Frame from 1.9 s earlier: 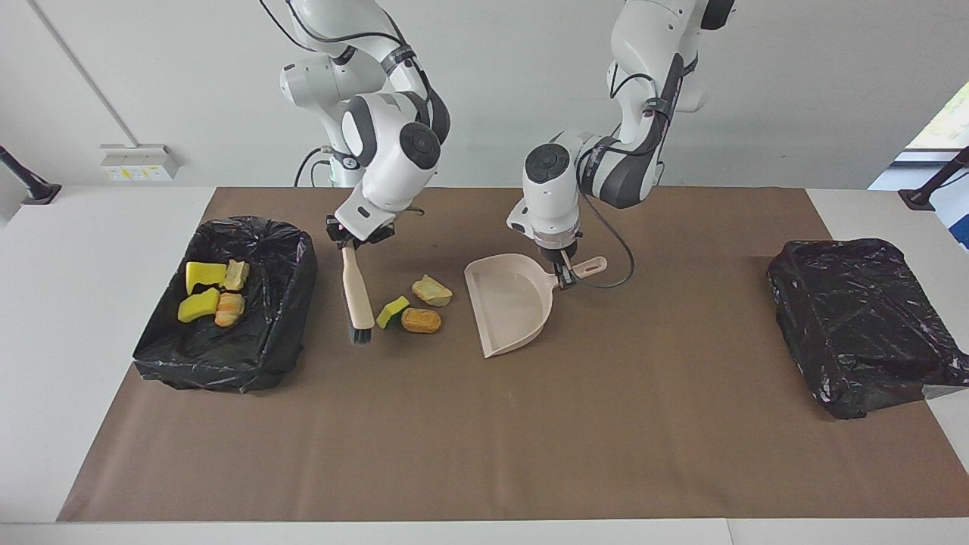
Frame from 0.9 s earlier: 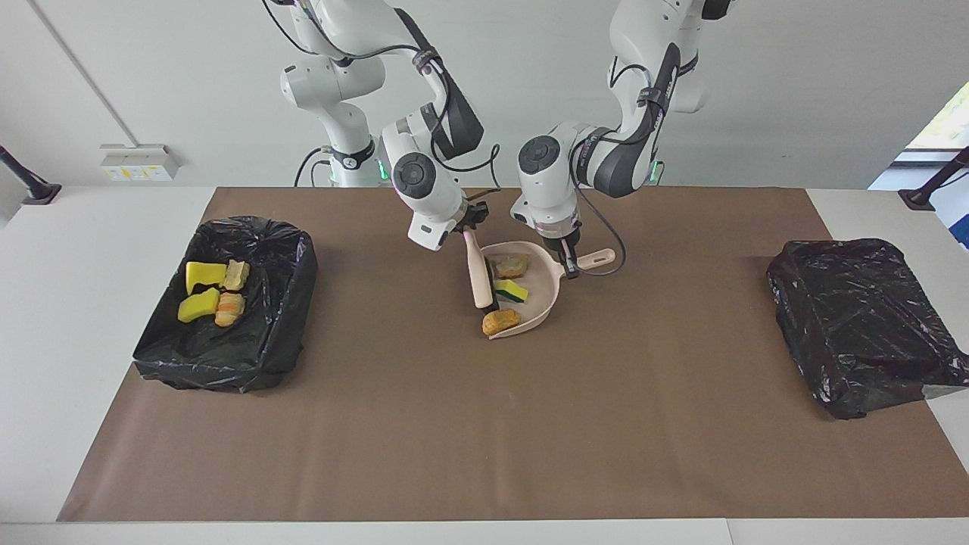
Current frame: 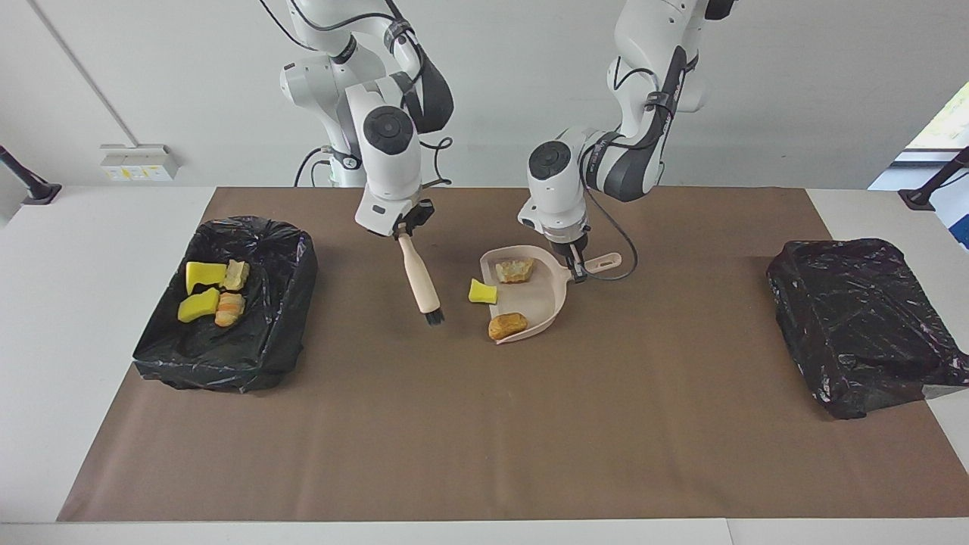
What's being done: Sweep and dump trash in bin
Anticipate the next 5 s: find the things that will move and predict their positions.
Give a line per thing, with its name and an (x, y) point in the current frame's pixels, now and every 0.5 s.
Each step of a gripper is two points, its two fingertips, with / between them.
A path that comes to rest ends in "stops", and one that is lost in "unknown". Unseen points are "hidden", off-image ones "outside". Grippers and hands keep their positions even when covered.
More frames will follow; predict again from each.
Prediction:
beige hand brush: (418, 274) (460, 298) (494, 277) (441, 245) (430, 245) (452, 233) (480, 225) (501, 224) stops
pink dustpan: (530, 289) (531, 289) (531, 289) (536, 292) (559, 295) (611, 294) (725, 281) (863, 269) (915, 277) (939, 277) (953, 265)
yellow-green sponge: (483, 292) (484, 292) (512, 282) (492, 282) (516, 283) (566, 281) (682, 266) (828, 255) (885, 265) (900, 282) (890, 308)
orange-brown bread roll: (507, 324) (509, 324) (533, 313) (534, 318) (557, 322) (613, 322) (741, 307) (890, 286) (943, 291) (932, 298) (860, 303)
tan pastry piece: (513, 269) (516, 269) (525, 269) (527, 272) (552, 277) (601, 275) (709, 259) (843, 247) (906, 253) (909, 259) (858, 266)
robot's left gripper: (576, 270)/(581, 281) (578, 270)/(582, 281) (579, 271)/(583, 282) (583, 278)/(586, 289) (610, 287)/(612, 298) (679, 286)/(684, 298) (809, 261)/(820, 274) (948, 251)/(964, 263) outside outside outside
robot's right gripper: (400, 245)/(411, 241) (442, 263)/(452, 258) (473, 239)/(483, 234) (430, 204)/(442, 202) (421, 203)/(432, 202) (450, 190)/(461, 189) (477, 183)/(488, 183) (495, 190)/(505, 190) (496, 195)/(506, 196) (494, 199)/(513, 199) (494, 198)/(532, 198)

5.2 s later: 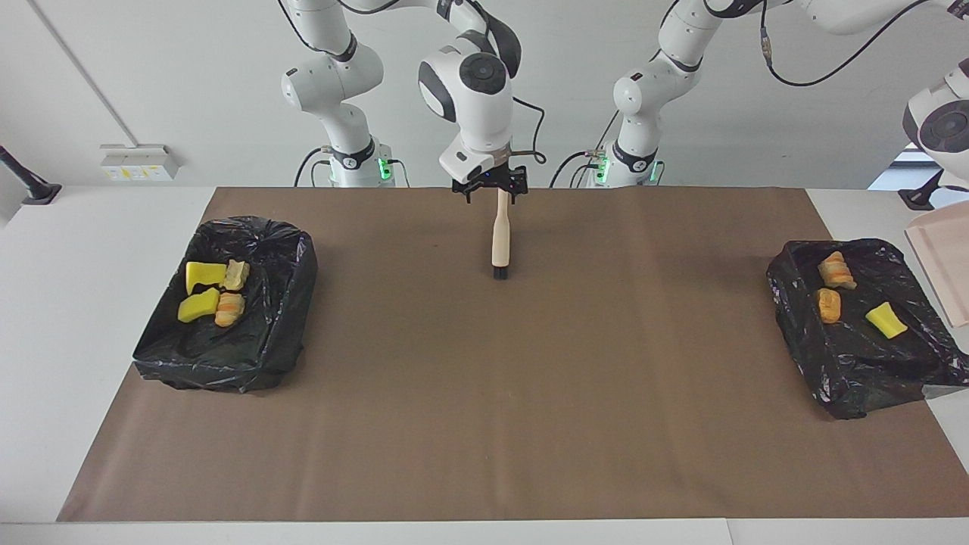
pink dustpan: (960, 260) (883, 264) (768, 275) (631, 294) (568, 322) (546, 355) (532, 381) (527, 385) stops
robot's left gripper: outside outside (807, 233)/(819, 246) (655, 236)/(668, 245) (577, 262)/(593, 266) (546, 300)/(562, 301) (523, 326)/(538, 328) (521, 328)/(539, 329) (545, 314)/(590, 314) (631, 247)/(680, 249) (673, 179)/(727, 183)
robot's right gripper: (474, 201)/(514, 201) (360, 204)/(407, 203) (239, 190)/(290, 193) (221, 175)/(273, 179) (219, 194)/(271, 198) (215, 191)/(268, 196) (199, 190)/(249, 195) stops

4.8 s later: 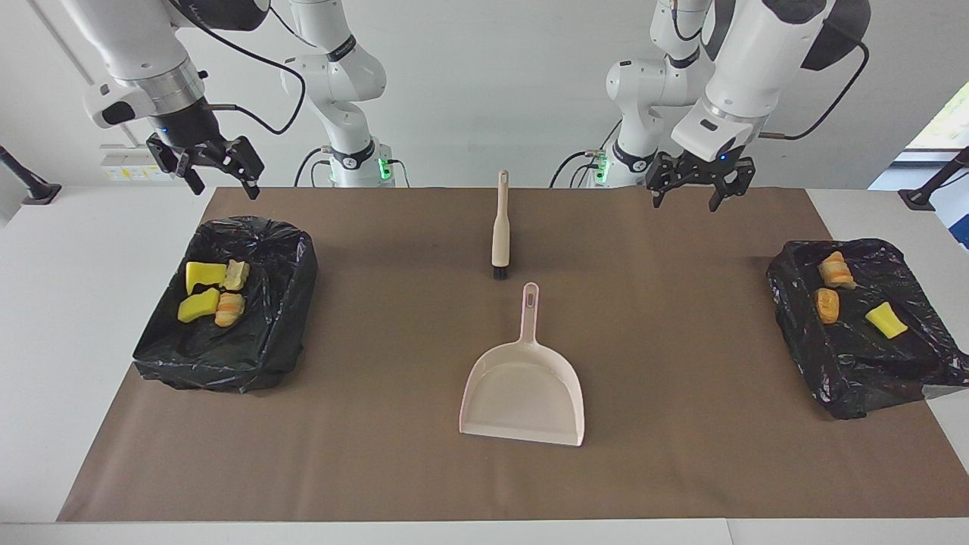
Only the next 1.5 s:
robot's left gripper: (657, 206)/(709, 208) (687, 169)/(742, 172) (695, 172)/(750, 175) (733, 170)/(788, 174)

